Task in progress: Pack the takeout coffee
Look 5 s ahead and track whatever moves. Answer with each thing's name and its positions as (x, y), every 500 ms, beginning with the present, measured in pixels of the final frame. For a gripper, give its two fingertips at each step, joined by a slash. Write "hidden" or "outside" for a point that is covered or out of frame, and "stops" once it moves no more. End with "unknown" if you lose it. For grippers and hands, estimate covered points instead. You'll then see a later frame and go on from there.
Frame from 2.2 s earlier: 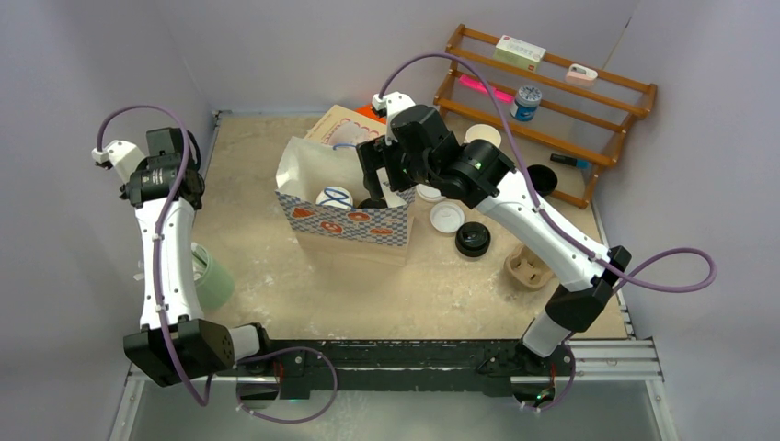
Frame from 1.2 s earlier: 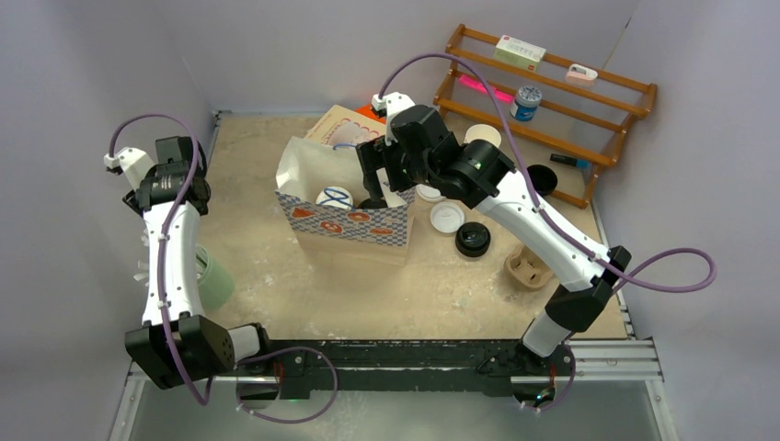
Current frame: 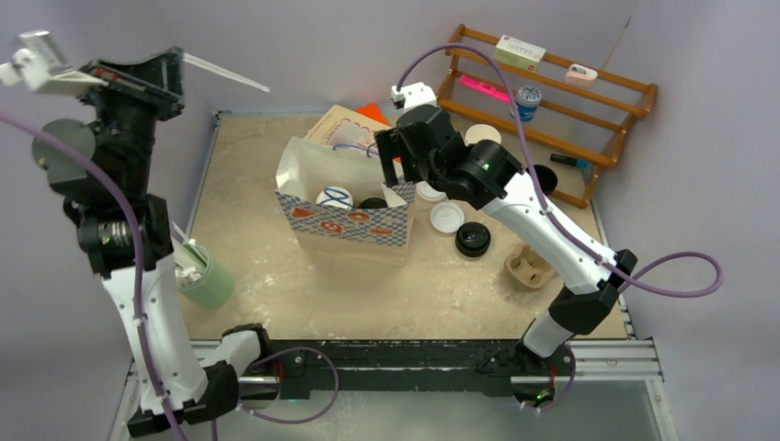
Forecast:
thin white wrapped straw: (224, 72) (305, 123) (290, 110) (304, 155) (322, 156) hidden hidden hidden hidden hidden hidden
robot's left gripper: (175, 47)/(176, 46) (281, 92)/(282, 91) (253, 73)/(254, 72) (274, 112)/(275, 112) (305, 122)/(306, 121) (235, 143)/(262, 123) (172, 203)/(192, 189) (161, 223)/(174, 214) (165, 222)/(178, 212) (170, 225)/(171, 224) (120, 138)/(122, 136)
robot's right gripper: (390, 165)/(429, 152) (422, 154)/(466, 147) (419, 160)/(462, 152) (418, 159)/(461, 151) (418, 159)/(461, 151) (415, 160)/(458, 151) (413, 162)/(456, 152) (406, 161)/(448, 149) stops

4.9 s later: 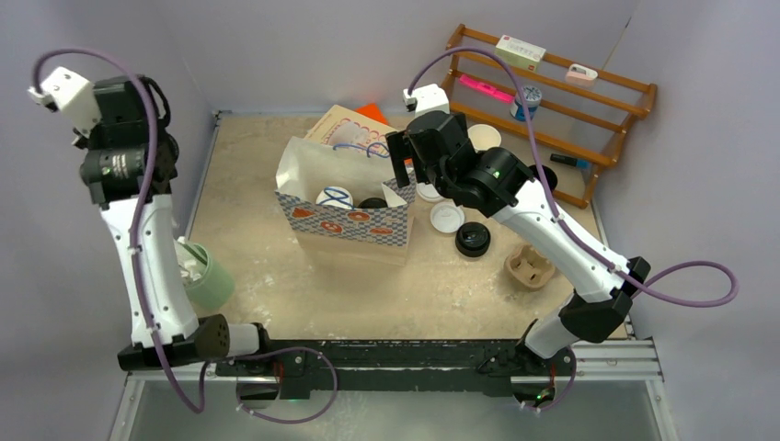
checkered paper bag: (346, 201) (346, 201) (346, 201) (346, 201) (346, 201) (347, 205) (347, 206) (352, 206) (366, 213) stops
white wrapped straw: hidden (253, 89) (290, 130) (346, 183) hidden hidden hidden hidden hidden hidden hidden
robot's left gripper: (121, 152)/(123, 150) (181, 62)/(182, 60) (248, 97)/(248, 96) (319, 139)/(326, 130) (232, 129)/(263, 114) (232, 206)/(266, 190) (228, 198)/(263, 183) (240, 213)/(273, 199) (279, 211)/(309, 201) (252, 201)/(287, 197) (254, 210)/(288, 208)
robot's right gripper: (403, 163)/(445, 150) (403, 162)/(445, 149) (408, 159)/(451, 147) (409, 157)/(452, 146) (423, 155)/(468, 147) (479, 195)/(517, 198) (460, 196)/(496, 198) (459, 195)/(496, 199) (476, 189)/(509, 197) (508, 194)/(536, 205) (500, 200)/(530, 206)

